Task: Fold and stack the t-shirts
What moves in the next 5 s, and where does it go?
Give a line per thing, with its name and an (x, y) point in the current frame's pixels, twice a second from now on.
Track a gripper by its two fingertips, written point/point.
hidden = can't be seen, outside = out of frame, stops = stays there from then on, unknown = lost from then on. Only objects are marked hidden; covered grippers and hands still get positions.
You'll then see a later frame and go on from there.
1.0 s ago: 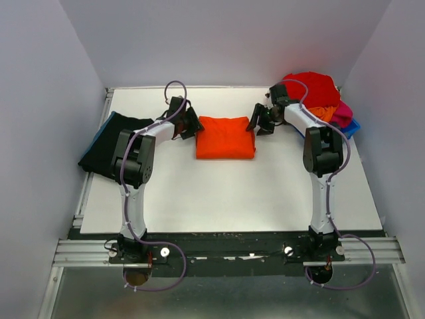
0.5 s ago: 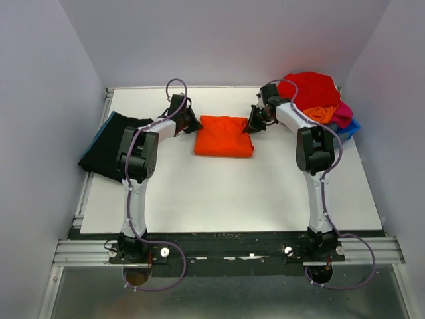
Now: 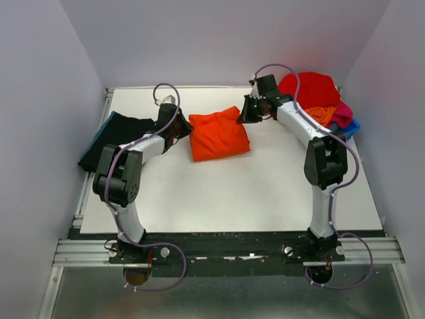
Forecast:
folded orange t-shirt: (218, 134) (187, 128) (161, 130) (137, 135) (129, 138) (125, 141) stops
robot's left gripper: (192, 127)/(192, 127) (157, 128)/(157, 128) (119, 146)/(119, 146) (107, 157)/(107, 157) (106, 158)/(106, 158) (96, 169)/(102, 152) (82, 160)/(89, 139) (123, 158)/(134, 143) (138, 155)/(148, 144) (104, 151)/(105, 148) (106, 155)/(106, 155)
robot's right gripper: (238, 123)/(238, 123) (212, 110)/(212, 110) (167, 110)/(167, 110) (144, 110)/(144, 110) (145, 113)/(145, 113) (143, 108)/(153, 113) (148, 112)/(159, 115) (187, 136)/(198, 139) (212, 137)/(222, 140) (212, 140)/(222, 142) (211, 145)/(219, 146)

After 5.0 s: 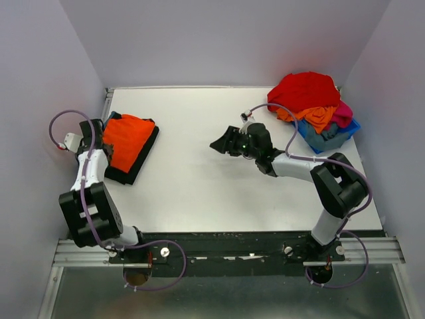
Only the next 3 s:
robot's left gripper: (107, 156)/(107, 156) (108, 152)/(108, 152) (122, 150)/(122, 150) (129, 131)/(129, 131) (137, 131)/(137, 131) (145, 130)/(145, 130) (172, 140)/(182, 135)
robot's right gripper: (211, 145)/(219, 146) (211, 144)/(220, 145) (212, 144)/(220, 145) (212, 144)/(221, 145) (212, 144)/(221, 144) (212, 143)/(222, 144) (243, 131)/(259, 134)

